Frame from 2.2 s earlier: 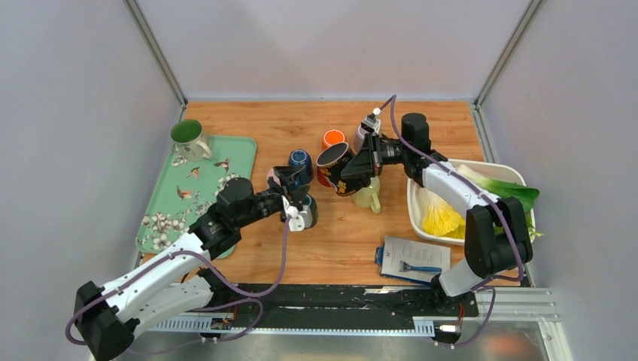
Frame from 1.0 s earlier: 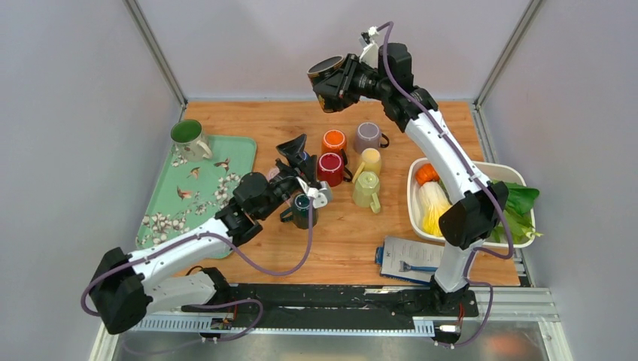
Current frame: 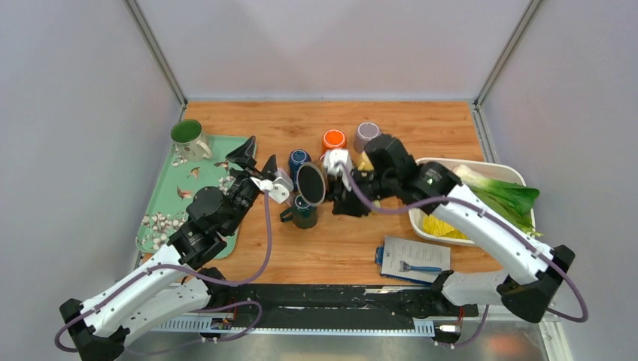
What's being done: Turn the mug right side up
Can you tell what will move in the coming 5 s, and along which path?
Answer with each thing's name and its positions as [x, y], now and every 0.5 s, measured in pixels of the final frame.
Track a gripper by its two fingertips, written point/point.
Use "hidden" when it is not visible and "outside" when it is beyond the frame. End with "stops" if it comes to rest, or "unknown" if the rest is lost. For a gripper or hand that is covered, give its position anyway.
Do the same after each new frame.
black patterned mug with red interior: [319, 185] [333, 199] [347, 212] [349, 215] [349, 215] [348, 216] [348, 217] [348, 218] [348, 219] [341, 219] [334, 217]
robot's left gripper: [255, 136]/[274, 153] [228, 141]/[251, 154] [217, 141]/[241, 153] [223, 145]/[246, 157] [232, 152]/[252, 166] [238, 155]/[257, 169] [262, 175]/[276, 198] [260, 188]/[270, 213] [260, 187]/[271, 211] [259, 182]/[272, 206] [260, 181]/[273, 205]
robot's right gripper: [335, 209]/[335, 205] [379, 233]/[377, 229] [374, 227]/[372, 225] [376, 223]/[372, 220] [376, 231]/[368, 220] [381, 242]/[373, 229] [362, 231]/[363, 200] [362, 230]/[358, 203] [359, 237]/[358, 223] [334, 230]/[334, 230] [328, 213]/[334, 188]

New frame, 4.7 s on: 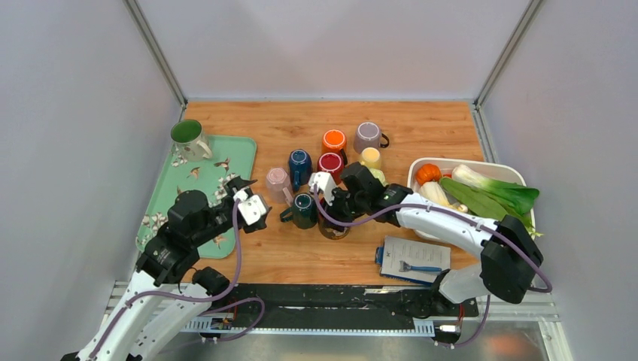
black patterned mug with red interior: [334, 217] [335, 216] [335, 215] [335, 223] [335, 226] [336, 220] [339, 211] [345, 201] stops
robot's left gripper: [258, 181]/[272, 205] [257, 175]/[274, 197] [258, 158]/[278, 178] [261, 165]/[278, 186] [266, 190]/[279, 212] [263, 192]/[276, 214] [276, 195]/[286, 215] [309, 196]/[319, 214] [330, 219]/[343, 234] [343, 215]/[360, 224] [338, 220]/[342, 222]
robot's right gripper: [323, 226]/[327, 215] [346, 211]/[349, 182] [360, 221]/[356, 194] [365, 254]/[358, 228] [349, 222]/[353, 199] [332, 212]/[335, 204] [360, 193]/[361, 193] [343, 187]/[359, 182] [366, 150]/[386, 144] [373, 163]/[393, 158] [376, 162]/[396, 159]

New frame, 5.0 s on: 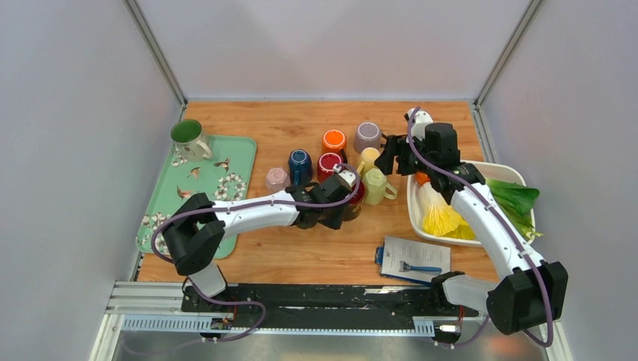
black patterned mug with red interior: [348, 198] [338, 203] [323, 145] [263, 143] [223, 149] [220, 163] [222, 164] [226, 160] [231, 153] stops
robot's left gripper: [337, 220]/[341, 222] [327, 208]/[330, 211] [304, 150]/[308, 152] [232, 140]/[236, 141] [216, 160]/[221, 159] [220, 177]/[224, 176] [226, 182]/[237, 179] [231, 185]/[246, 181] [237, 162]/[250, 160] [229, 169]/[241, 168] [219, 184]/[235, 184]
robot's right gripper: [376, 162]/[396, 159] [381, 149]/[402, 145] [389, 137]/[412, 131] [388, 138]/[412, 132] [388, 146]/[413, 137] [383, 152]/[409, 142] [384, 152]/[410, 142] [385, 152]/[411, 143] [387, 151]/[414, 142] [395, 149]/[422, 142] [395, 150]/[422, 143]

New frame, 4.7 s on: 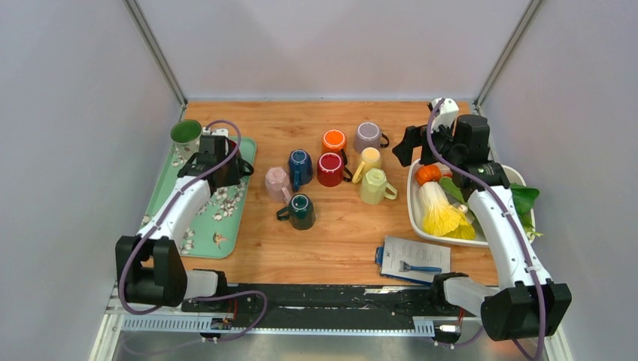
black patterned mug with red interior: [229, 159] [231, 154] [232, 148] stops
dark green mug with white interior: [300, 211] [300, 211] [300, 211] [300, 211] [300, 211] [300, 211] [302, 211] [302, 206] [309, 177] [309, 182] [313, 189]
robot's left gripper: [223, 179]/[235, 178] [217, 179]/[235, 180] [220, 160]/[235, 161] [215, 157]/[233, 157] [254, 190]/[265, 202] [277, 207]/[282, 221] [287, 210]/[289, 217] [289, 209]/[290, 211] [302, 181]/[303, 181] [301, 193]/[301, 192] [296, 202]/[297, 199]
robot's right gripper: [394, 149]/[421, 142] [397, 149]/[424, 142] [400, 148]/[427, 142] [396, 160]/[420, 148] [359, 214]/[364, 184] [344, 227]/[343, 196] [345, 229]/[344, 198] [344, 221]/[345, 190] [330, 206]/[333, 177] [326, 187]/[329, 171] [325, 179]/[325, 178]

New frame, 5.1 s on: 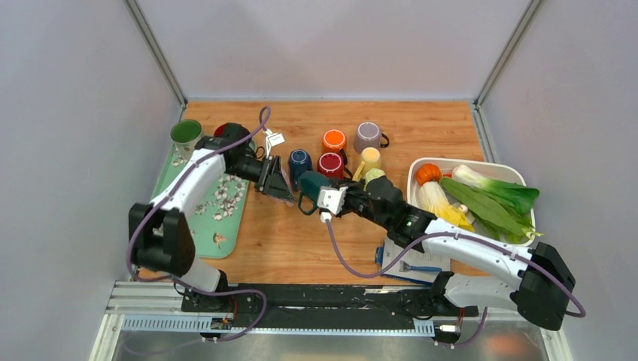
dark green mug with white interior: [315, 190] [342, 221] [331, 225] [328, 217] [332, 219] [329, 216] [337, 214] [323, 199] hidden hidden hidden
robot's left gripper: [291, 199]/[295, 199] [281, 196]/[290, 213] [291, 202]/[296, 220] [303, 217]/[305, 234] [309, 220]/[312, 239] [312, 221]/[315, 236] [325, 222]/[325, 224] [293, 178]/[295, 181] [201, 165]/[204, 165] [193, 193]/[197, 193] [182, 176]/[185, 176]
robot's right gripper: [330, 181]/[330, 181] [347, 211]/[348, 211] [337, 218]/[344, 207] [332, 208]/[341, 194] [333, 211]/[342, 196] [347, 174]/[364, 155] [377, 157]/[398, 143] [386, 150]/[407, 139] [380, 143]/[401, 132] [362, 149]/[383, 132] [360, 150]/[380, 134]

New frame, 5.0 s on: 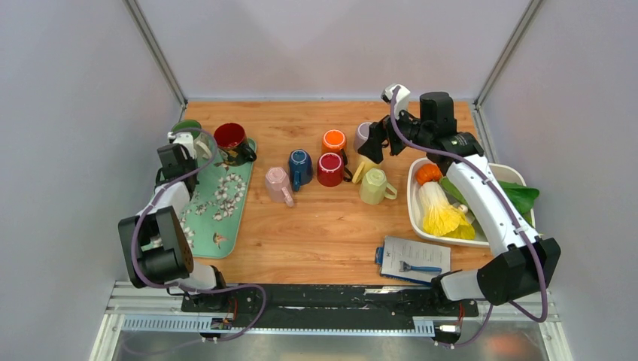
robot's left gripper: [183, 176]/[186, 176] [177, 170]/[180, 169] [175, 171]/[180, 170] [172, 174]/[179, 174] [162, 175]/[169, 175] [158, 172]/[169, 172] [177, 150]/[191, 150] [192, 134]/[203, 134] [196, 140]/[207, 140] [202, 145]/[212, 146] [206, 151]/[216, 152]
robot's right gripper: [360, 150]/[380, 134] [362, 150]/[382, 134] [362, 153]/[382, 137] [362, 153]/[382, 137] [362, 156]/[382, 140] [363, 160]/[382, 144] [327, 188]/[341, 164] [280, 178]/[294, 156] [279, 181]/[296, 162] [284, 192]/[297, 178] [284, 198]/[294, 188]

